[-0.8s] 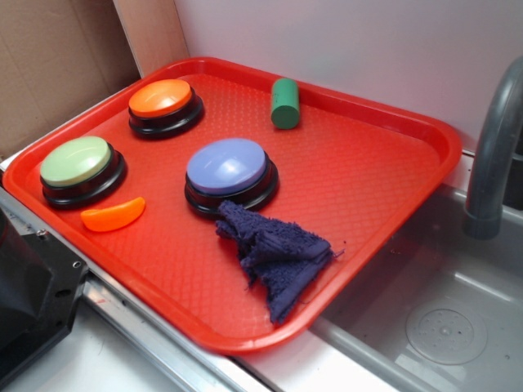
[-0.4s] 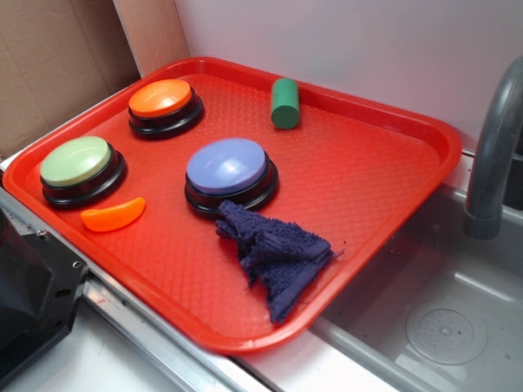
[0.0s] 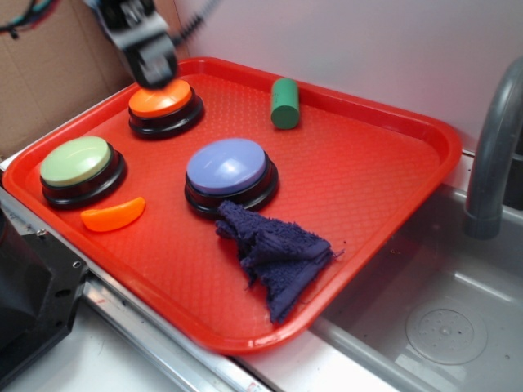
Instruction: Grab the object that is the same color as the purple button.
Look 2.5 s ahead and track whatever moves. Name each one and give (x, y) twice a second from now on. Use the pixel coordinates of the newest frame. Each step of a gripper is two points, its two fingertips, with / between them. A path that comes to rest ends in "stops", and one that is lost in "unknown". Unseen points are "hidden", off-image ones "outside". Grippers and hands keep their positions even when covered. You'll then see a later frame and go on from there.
dark purple cloth: (276, 254) (276, 254) (276, 254) (276, 254) (314, 243) (290, 252)
robot's right gripper: (133, 45)/(159, 77) (211, 149)/(191, 203) (237, 184)/(206, 234) (241, 209)/(210, 261) (308, 256)/(283, 304) (259, 251)/(239, 280)

